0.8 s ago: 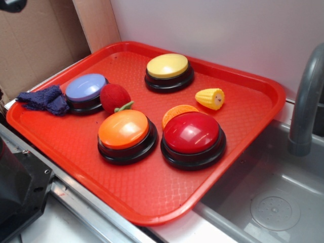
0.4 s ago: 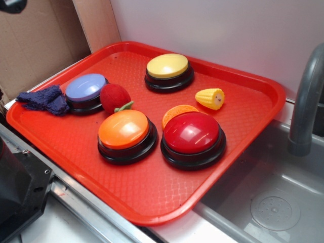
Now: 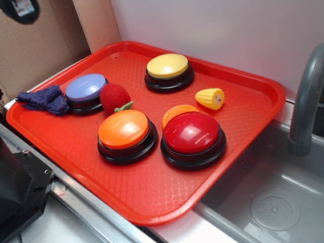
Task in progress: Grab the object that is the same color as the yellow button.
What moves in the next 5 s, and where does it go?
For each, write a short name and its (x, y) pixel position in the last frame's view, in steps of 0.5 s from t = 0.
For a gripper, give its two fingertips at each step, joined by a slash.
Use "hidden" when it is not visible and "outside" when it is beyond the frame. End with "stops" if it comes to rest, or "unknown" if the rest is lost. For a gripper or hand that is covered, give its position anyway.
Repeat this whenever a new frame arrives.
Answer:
yellow toy corn: (210, 99) (210, 99) (210, 99) (210, 99) (210, 99) (210, 99) (209, 98) (208, 97) (197, 94) (178, 86) (154, 68)
robot's right gripper: (14, 10)/(33, 19) (65, 13)/(77, 27) (129, 18)/(130, 39) (180, 39)/(174, 59) (197, 63)/(195, 82) (212, 82)/(210, 101) (219, 91)/(219, 110) (222, 95)/(223, 114) (221, 99)/(222, 113) (193, 84)/(199, 95) (137, 57)/(149, 68)

